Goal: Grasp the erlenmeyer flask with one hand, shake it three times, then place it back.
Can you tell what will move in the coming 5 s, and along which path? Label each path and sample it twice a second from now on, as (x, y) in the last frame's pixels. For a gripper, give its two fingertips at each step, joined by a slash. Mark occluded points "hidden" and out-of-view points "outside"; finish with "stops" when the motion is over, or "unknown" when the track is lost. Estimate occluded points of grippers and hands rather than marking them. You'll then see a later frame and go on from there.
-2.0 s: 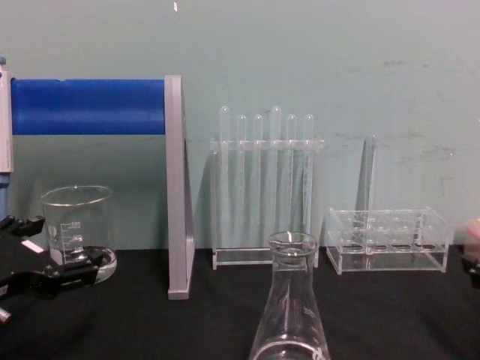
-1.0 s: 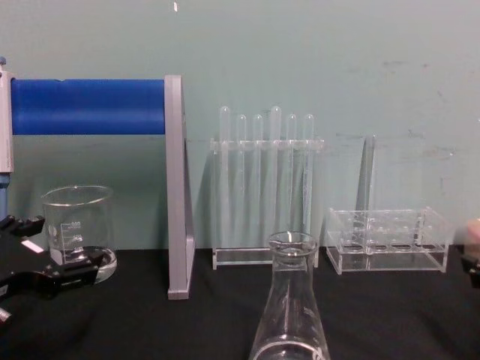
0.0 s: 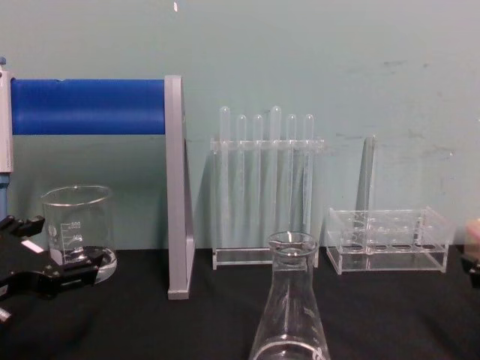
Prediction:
glass erlenmeyer flask: (290, 313) (290, 313) (290, 313) (290, 313) (290, 313) (290, 313) (290, 313) (290, 313) (290, 313) (292, 312) (297, 305)
robot's right gripper: (468, 258)/outside (457, 260)/outside (416, 268)/(468, 238) (353, 297)/(401, 263) (312, 307)/(359, 268) (275, 293)/(323, 255) (262, 282)/(310, 249) (254, 276)/(303, 245) (253, 275)/(302, 244) (260, 269)/(294, 248) (267, 265)/(289, 251)

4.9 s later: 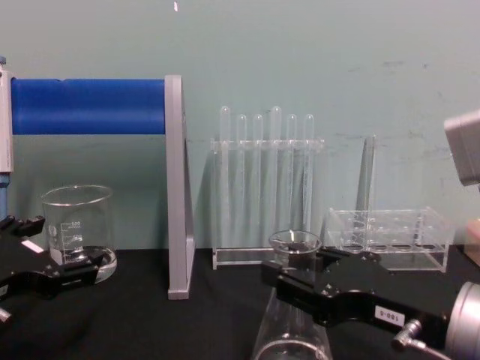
glass erlenmeyer flask: (293, 312) (313, 279) (329, 232) (330, 235) (320, 241) (250, 270) (181, 300) (249, 275) (370, 220) (347, 229) (324, 237)
robot's right gripper: (267, 265)/(289, 251) (288, 220)/(311, 209) (306, 167)/(331, 156) (307, 168)/(332, 158) (299, 174)/(323, 164) (223, 195)/(250, 182) (141, 230)/(173, 211) (213, 203)/(240, 189) (344, 160)/(369, 152) (411, 152)/(437, 146) (347, 163)/(372, 155)

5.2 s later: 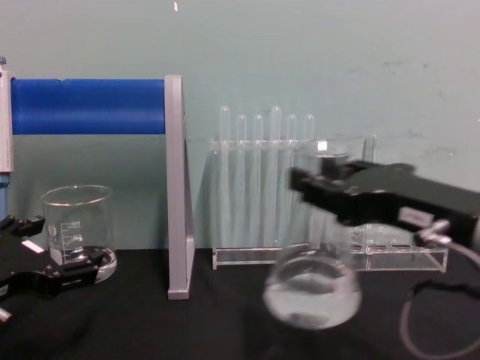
glass erlenmeyer flask: (315, 240) (302, 245) (289, 251) (286, 252) (320, 239) (353, 226) (299, 247) (227, 281) (246, 273) (309, 243) (388, 217)
robot's right gripper: (298, 172)/(323, 163) (183, 209)/(212, 193) (167, 221)/(196, 204) (277, 180)/(302, 170) (382, 148)/(408, 141) (387, 149)/(413, 143) (277, 176)/(302, 166) (189, 209)/(218, 194) (173, 220)/(203, 203) (262, 183)/(287, 172) (370, 155)/(395, 147)

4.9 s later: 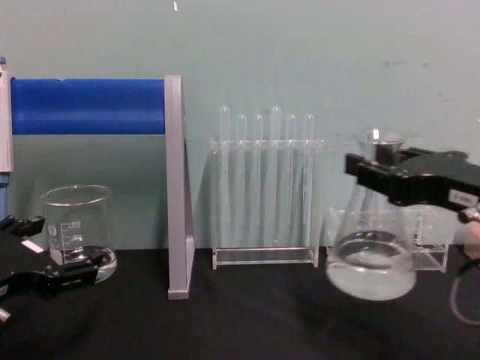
glass erlenmeyer flask: (373, 220) (414, 212) (381, 220) (272, 252) (219, 279) (228, 286) (238, 292) (243, 300) (243, 308) (243, 317) (244, 322)
robot's right gripper: (351, 158)/(376, 150) (416, 150)/(442, 143) (372, 154)/(397, 147) (239, 182)/(266, 172) (183, 206)/(212, 192) (211, 190)/(238, 177) (214, 211)/(241, 198) (214, 245)/(240, 231) (213, 261)/(239, 248) (213, 270)/(239, 256) (214, 278)/(240, 265)

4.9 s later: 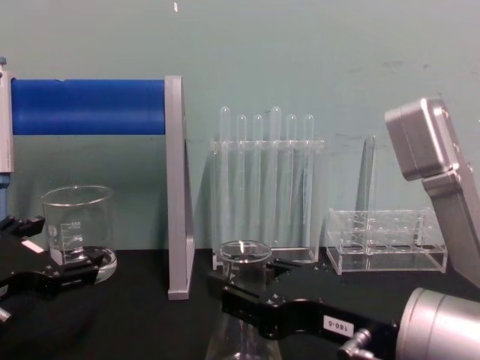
robot's right gripper: (214, 278)/(240, 264) (214, 280)/(240, 266) (210, 288)/(244, 269) (199, 293)/(256, 262) (208, 301)/(261, 264) (264, 325)/(306, 275) (350, 259)/(401, 232) (368, 260)/(426, 246) stops

